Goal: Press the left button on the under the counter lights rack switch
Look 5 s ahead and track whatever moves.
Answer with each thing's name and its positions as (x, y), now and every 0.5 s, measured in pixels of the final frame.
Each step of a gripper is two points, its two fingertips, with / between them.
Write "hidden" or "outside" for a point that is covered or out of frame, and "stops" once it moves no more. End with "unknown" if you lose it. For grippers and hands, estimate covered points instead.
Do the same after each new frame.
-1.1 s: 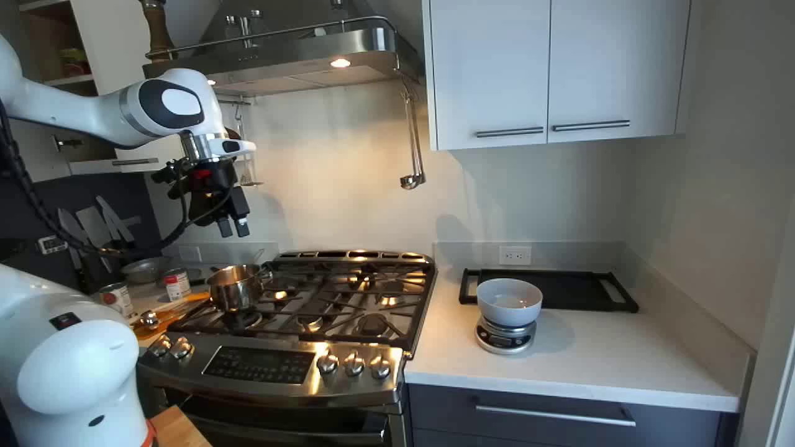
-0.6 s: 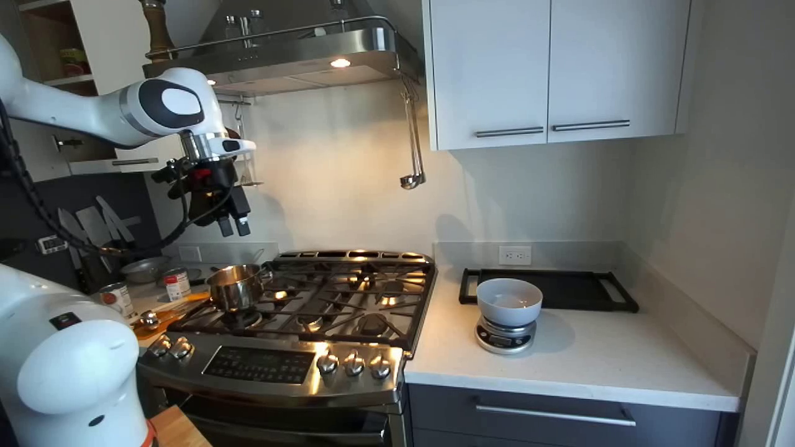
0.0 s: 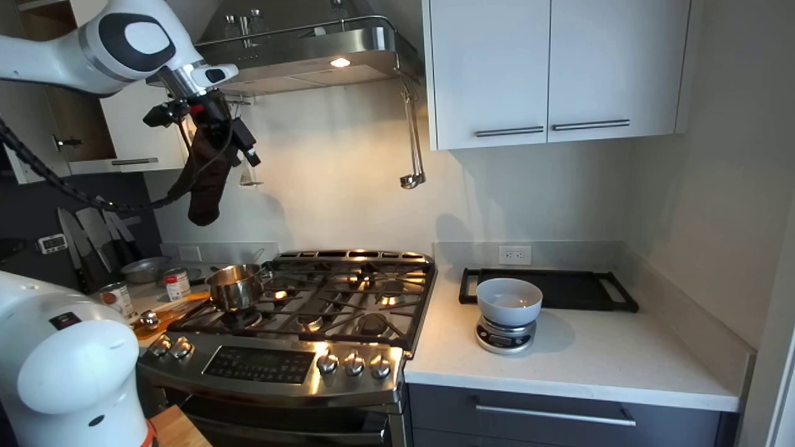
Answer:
gripper: (256, 167)/(237, 167) (254, 114)/(244, 112) (253, 88)/(253, 88) (240, 56)/(239, 56) (235, 53)/(235, 53) (236, 55)/(236, 55) (242, 55)/(241, 55) (249, 61)/(249, 60) stops

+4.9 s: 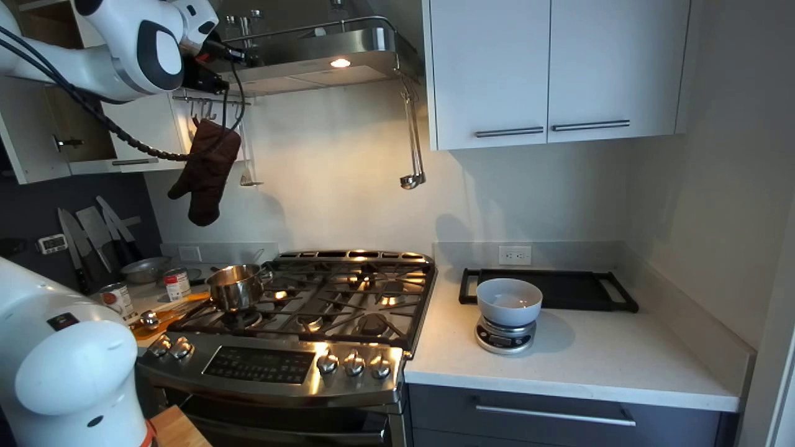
gripper: (250, 66)/(250, 66) (247, 65)/(247, 64) (242, 59)/(242, 59) (246, 64)/(246, 64) (246, 59)/(246, 59) (246, 58)/(246, 58) (246, 58)/(246, 58) (246, 59)/(246, 59) (241, 66)/(241, 66) (217, 71)/(217, 71) (173, 121)/(160, 117)

